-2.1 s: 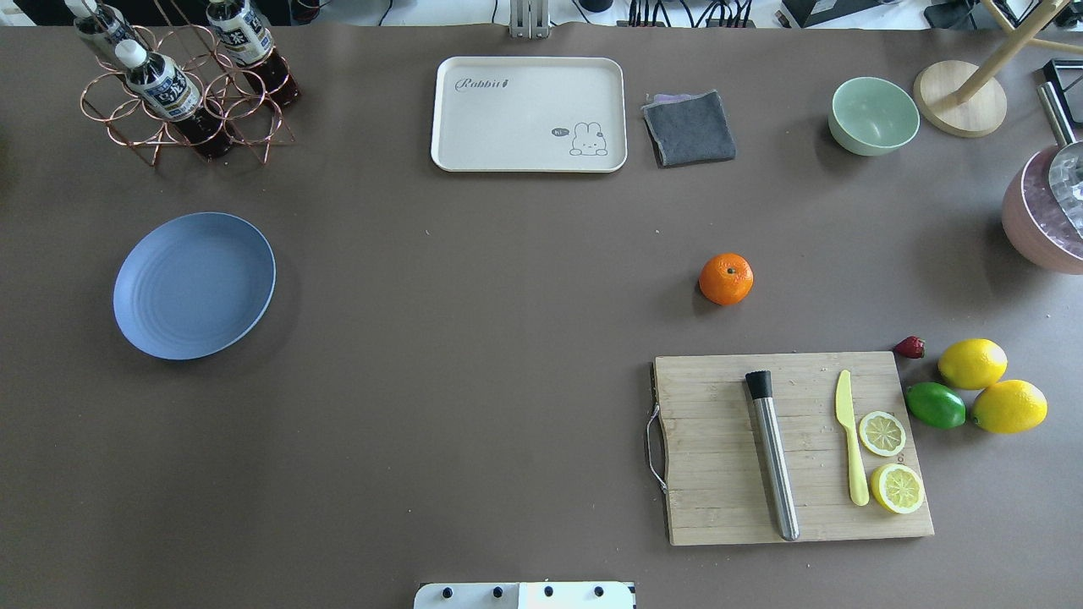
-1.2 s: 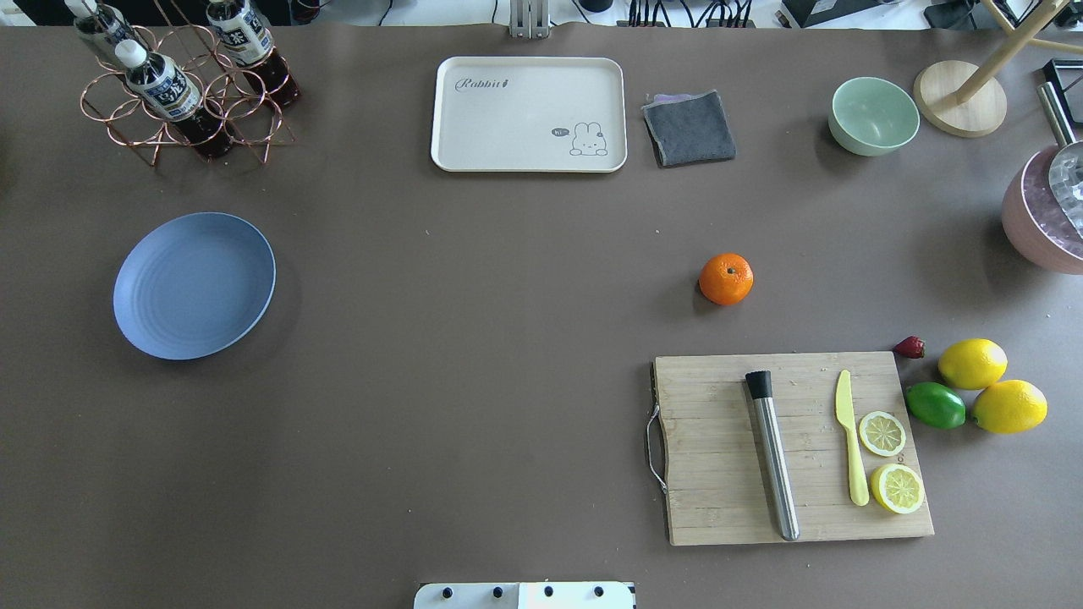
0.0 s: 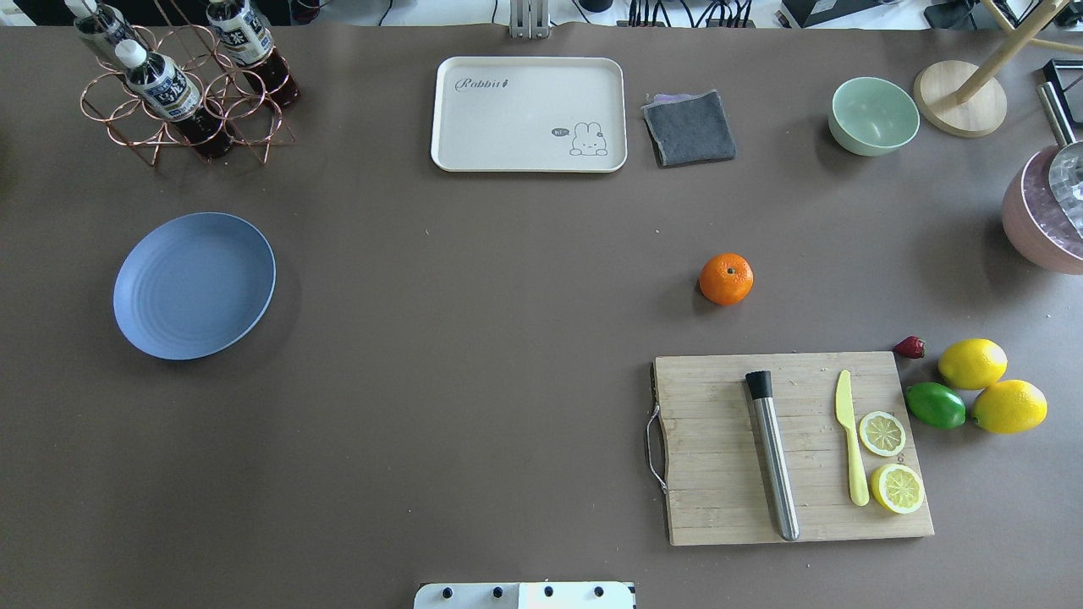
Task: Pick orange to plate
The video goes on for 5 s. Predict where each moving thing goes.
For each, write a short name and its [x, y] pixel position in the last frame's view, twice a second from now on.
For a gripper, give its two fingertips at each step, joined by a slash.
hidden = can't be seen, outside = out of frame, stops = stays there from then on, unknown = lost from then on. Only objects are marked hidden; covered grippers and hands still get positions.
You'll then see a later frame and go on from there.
robot's left gripper: outside outside outside outside outside outside outside outside outside [50, 255]/[103, 254] [120, 292]/[169, 290]

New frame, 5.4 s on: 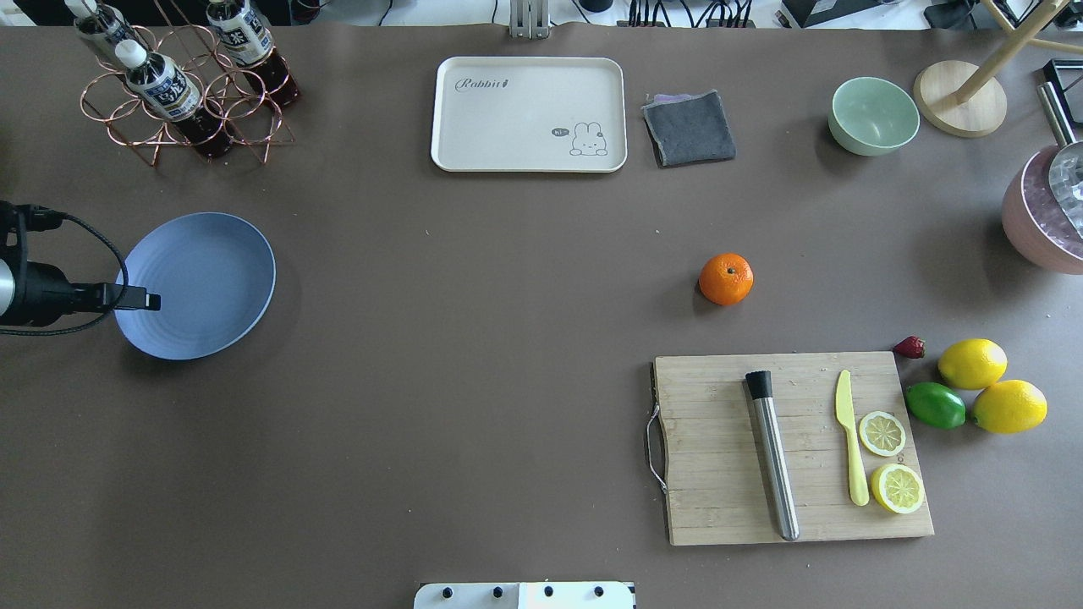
blue plate: [195, 286] [195, 286] [200, 287] [188, 285] [199, 253] [308, 252] [464, 266] [532, 289] [540, 302] stops
robot's left gripper: [117, 299]/[166, 298] [111, 303]/[160, 303] [135, 303]/[148, 303] [133, 294]/[136, 294] [128, 249]/[130, 248] [244, 251]/[247, 250] [393, 277]/[395, 276] [465, 304]/[467, 303] [468, 312]/[470, 311] [449, 312]/[490, 297] [435, 306]/[491, 285]
robot's right gripper: outside outside outside outside outside [980, 174]/[1052, 180] [830, 189]/[900, 196] [757, 225]/[823, 232] [742, 241]/[807, 248] [726, 257]/[790, 261] [709, 273]/[768, 274]

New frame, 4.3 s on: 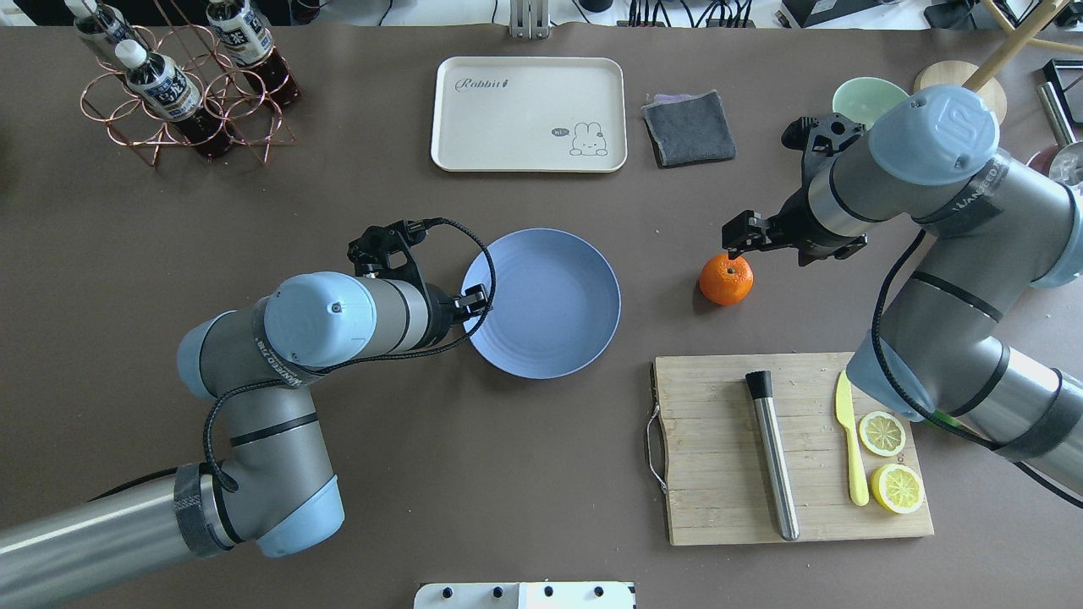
orange: [726, 279] [729, 280] [729, 281] [695, 265] [640, 254] [593, 273] [546, 291] stops
robot's left gripper: [456, 314]/[484, 304] [436, 308]/[492, 287] [434, 303]/[490, 282] [430, 295]/[487, 278] [337, 254]/[395, 249] [230, 222]/[291, 228] [198, 206]/[259, 209] [199, 203]/[260, 207] [95, 194]/[156, 200] outside outside
robot's right gripper: [734, 252]/[799, 258] [711, 263]/[773, 266] [706, 281]/[764, 282] [690, 269]/[737, 272] [596, 248]/[647, 254] [535, 274]/[585, 278] [524, 293]/[571, 295] [509, 289]/[570, 292] [532, 250]/[606, 260] [709, 212]/[788, 215] [976, 192]/[1055, 181]

